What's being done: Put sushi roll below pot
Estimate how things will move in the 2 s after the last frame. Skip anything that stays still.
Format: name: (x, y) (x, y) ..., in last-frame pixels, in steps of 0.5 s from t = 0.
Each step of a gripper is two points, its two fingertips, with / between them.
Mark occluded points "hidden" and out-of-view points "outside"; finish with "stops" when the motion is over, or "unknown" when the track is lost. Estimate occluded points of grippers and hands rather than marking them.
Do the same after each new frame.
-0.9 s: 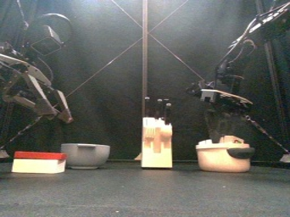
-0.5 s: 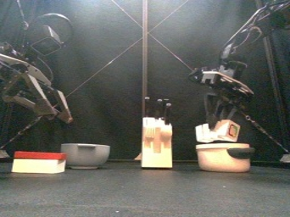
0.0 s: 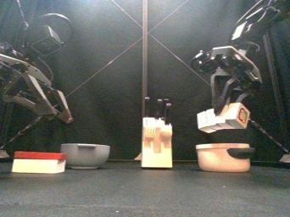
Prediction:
toy sushi roll: (223, 118) (240, 111) (255, 103) (261, 121) (267, 138)
right gripper: (217, 115)/(226, 114) (229, 107)/(240, 107) (239, 100)/(252, 100) (247, 118)/(261, 117) (255, 136)/(269, 135)

